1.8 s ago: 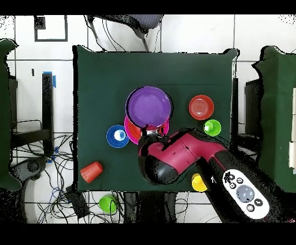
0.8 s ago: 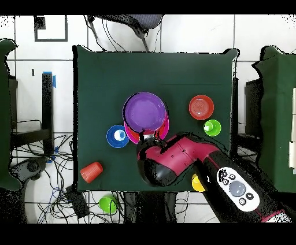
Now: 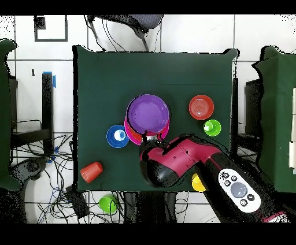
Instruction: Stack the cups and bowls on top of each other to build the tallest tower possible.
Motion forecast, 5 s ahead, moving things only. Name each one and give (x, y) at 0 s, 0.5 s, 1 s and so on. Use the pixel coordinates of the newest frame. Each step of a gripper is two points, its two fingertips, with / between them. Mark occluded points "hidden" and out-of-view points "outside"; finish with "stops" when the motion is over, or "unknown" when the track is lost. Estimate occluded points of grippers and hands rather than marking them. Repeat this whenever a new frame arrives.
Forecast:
purple bowl: (148, 115) (150, 116) (146, 119) (144, 121) (142, 121) (143, 121) (160, 116) (159, 115) (150, 115) (143, 114) (145, 113)
gripper: (146, 136)/(146, 136) (147, 137)/(147, 137) (145, 141)/(145, 141) (143, 141)/(143, 141) (145, 142)/(145, 142) (148, 141)/(148, 141) (153, 137)/(153, 137) (157, 135)/(157, 135) (146, 136)/(146, 136) (141, 135)/(141, 135) (143, 134)/(143, 134)

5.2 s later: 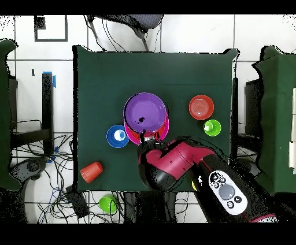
purple bowl: (146, 113) (149, 113) (151, 113) (151, 113) (151, 113) (151, 113) (157, 115) (158, 117) (155, 121) (154, 123) (154, 123)
gripper: (144, 134)/(144, 134) (147, 134)/(147, 134) (148, 134)/(148, 134) (149, 135)/(149, 135) (149, 135)/(149, 135) (149, 135)/(149, 135) (153, 136)/(153, 136) (155, 138)/(155, 138) (152, 142)/(152, 142) (151, 144)/(151, 144) (151, 144)/(151, 144)

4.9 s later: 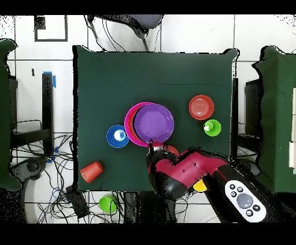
purple bowl: (154, 123) (152, 122) (150, 122) (147, 122) (144, 122) (144, 121) (146, 121) (148, 122) stops
gripper: (151, 144)/(151, 144) (149, 143)/(149, 143) (148, 143)/(148, 143) (145, 143)/(145, 143) (143, 143)/(143, 143) (144, 143)/(144, 143) (146, 143)/(146, 143) (148, 143)/(148, 143) stops

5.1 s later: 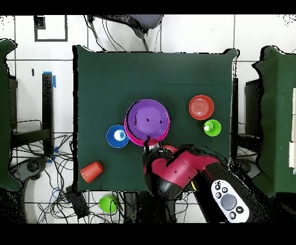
purple bowl: (148, 119) (151, 118) (157, 118) (154, 120) (152, 121) stops
gripper: (149, 141)/(149, 141) (151, 139)/(151, 139) (155, 139)/(155, 139) (152, 141)/(152, 141) (151, 141)/(151, 141) (152, 141)/(152, 141) (152, 141)/(152, 141) (150, 144)/(148, 137) (150, 144)/(148, 137) (150, 143)/(148, 136) (158, 141)/(158, 133)

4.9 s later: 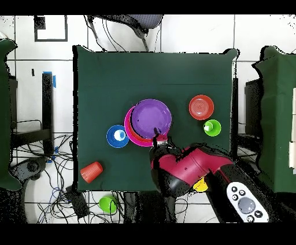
gripper: (156, 140)/(155, 132) (162, 145)/(161, 137) (164, 151)/(164, 142) (175, 150)/(175, 141) (198, 149)/(197, 139) (194, 121)/(193, 112) (178, 105)/(177, 95) (180, 106)/(180, 97) (183, 107)/(183, 98) (186, 107)/(186, 97) (188, 107)/(188, 97)

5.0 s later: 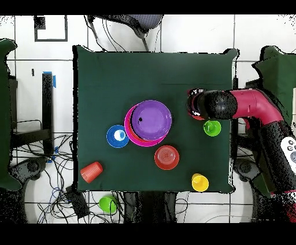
gripper: (188, 107)/(188, 97) (189, 107)/(188, 98) (189, 107)/(188, 98) (189, 107)/(188, 98) (189, 108)/(188, 98) (190, 109)/(189, 100) (189, 109)/(189, 100) (187, 115)/(186, 107) (186, 124)/(186, 116) (188, 124)/(187, 116) (195, 127)/(196, 119)

